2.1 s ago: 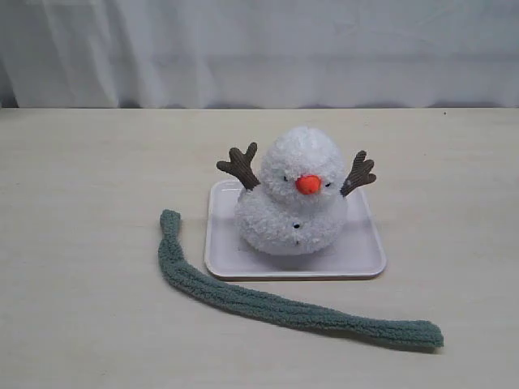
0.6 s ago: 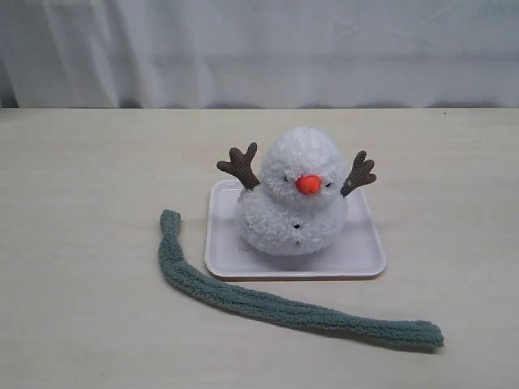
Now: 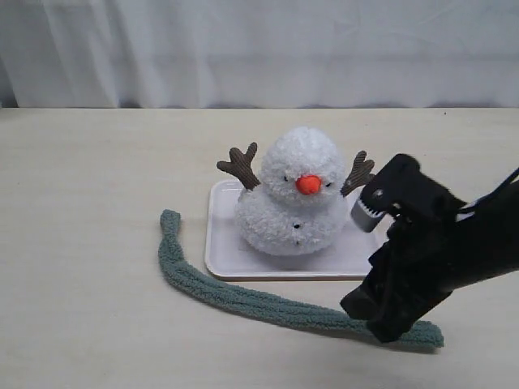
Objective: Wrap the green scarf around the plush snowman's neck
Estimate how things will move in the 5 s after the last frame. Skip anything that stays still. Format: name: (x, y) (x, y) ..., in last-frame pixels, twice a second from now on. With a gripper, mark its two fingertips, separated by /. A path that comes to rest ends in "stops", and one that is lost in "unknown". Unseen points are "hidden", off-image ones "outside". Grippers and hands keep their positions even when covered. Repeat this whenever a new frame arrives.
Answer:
green scarf: (274, 303) (274, 303) (275, 303) (269, 286) (238, 203) (236, 145) (259, 129) (272, 111) (273, 98) (278, 140) (282, 166)
robot's right gripper: (345, 310)/(372, 269) (336, 346)/(353, 300) (332, 333)/(345, 294) (329, 315)/(329, 311) (248, 171)/(250, 165) (239, 45)/(242, 38) (296, 42)/(300, 38) (304, 60)/(307, 56) (305, 62)/(308, 61) (324, 83)/(327, 82) (323, 127)/(326, 126)

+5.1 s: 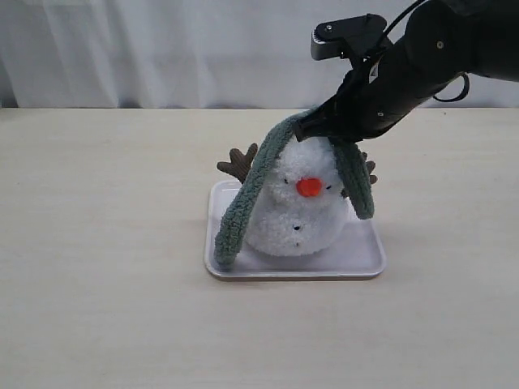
green scarf: (282, 170) (281, 174) (279, 176) (277, 174) (277, 173) (280, 169) (284, 165) (299, 167) (288, 174) (284, 177) (284, 177)
robot's right gripper: (328, 138)/(332, 138) (345, 174)/(348, 173) (329, 192)/(354, 181) (343, 198)/(374, 180) (334, 192)/(361, 170) (344, 180)/(347, 177) (366, 158)/(368, 156) (395, 170)/(398, 167) (349, 221)/(367, 207) (354, 217)/(390, 191) (323, 142)/(347, 125)

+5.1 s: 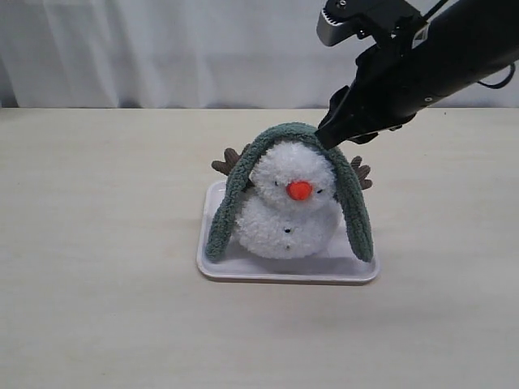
green scarf: (284, 177) (284, 172) (285, 167) (285, 169) (284, 183) (282, 189) (279, 192) (277, 193) (277, 194) (276, 201) (272, 207)
robot's right gripper: (320, 136)/(343, 120) (308, 156)/(328, 140) (313, 138)/(316, 136) (313, 124)/(315, 122) (311, 159)/(313, 158) (312, 172)/(317, 169) (322, 161)/(348, 145) (344, 228)/(370, 209) (326, 241)/(348, 227) (333, 252)/(336, 251) (321, 267)/(324, 265)

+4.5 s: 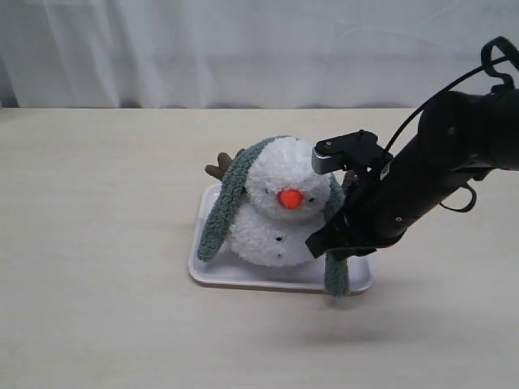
green scarf: (276, 201) (272, 207) (271, 204) (274, 207) (276, 208) (276, 208) (276, 209) (276, 220) stops
robot's right gripper: (333, 252)/(336, 251) (321, 267)/(324, 265) (295, 275)/(326, 264) (220, 290)/(242, 269) (268, 98)/(299, 74) (222, 159)/(250, 143) (223, 172)/(250, 157) (215, 193)/(241, 179) (216, 172)/(245, 158) (172, 284)/(201, 262) (165, 259)/(210, 237)

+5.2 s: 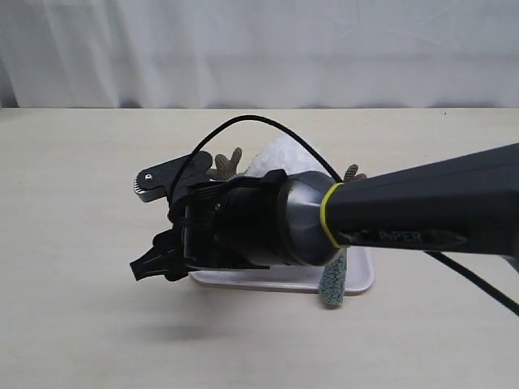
green scarf: (277, 217) (277, 217) (285, 211) (285, 211) (285, 211) (285, 211) (285, 211) (285, 211) (288, 210) (295, 208) (298, 207)
white plush snowman: (283, 203) (283, 203) (291, 196) (291, 196) (291, 196) (291, 196) (291, 196) (291, 196) (293, 195) (299, 192) (302, 190)
white tray: (281, 239) (281, 239) (289, 233) (289, 233) (289, 233) (289, 233) (289, 233) (289, 233) (291, 232) (296, 229) (298, 228)
robot's right gripper: (174, 254)/(219, 234) (174, 266)/(218, 248) (186, 263)/(225, 249) (202, 256)/(206, 254) (223, 260)/(226, 258) (273, 283)/(275, 281) (275, 274)/(280, 270) (199, 284)/(243, 259) (204, 278)/(239, 258) (220, 264)/(223, 262) (257, 281)/(259, 279)

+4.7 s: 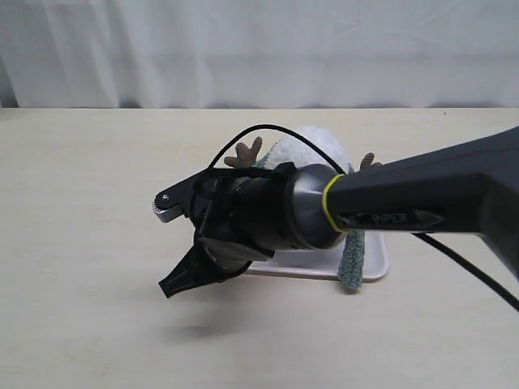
robot's right gripper: (218, 264)/(220, 262) (288, 292)/(290, 290) (291, 283)/(293, 280) (256, 143)/(259, 141) (258, 173)/(261, 172) (258, 183)/(261, 181) (258, 145)/(260, 143) (261, 135)/(264, 133) (268, 163)/(271, 162) (312, 129)/(315, 127) (366, 233)/(403, 216)

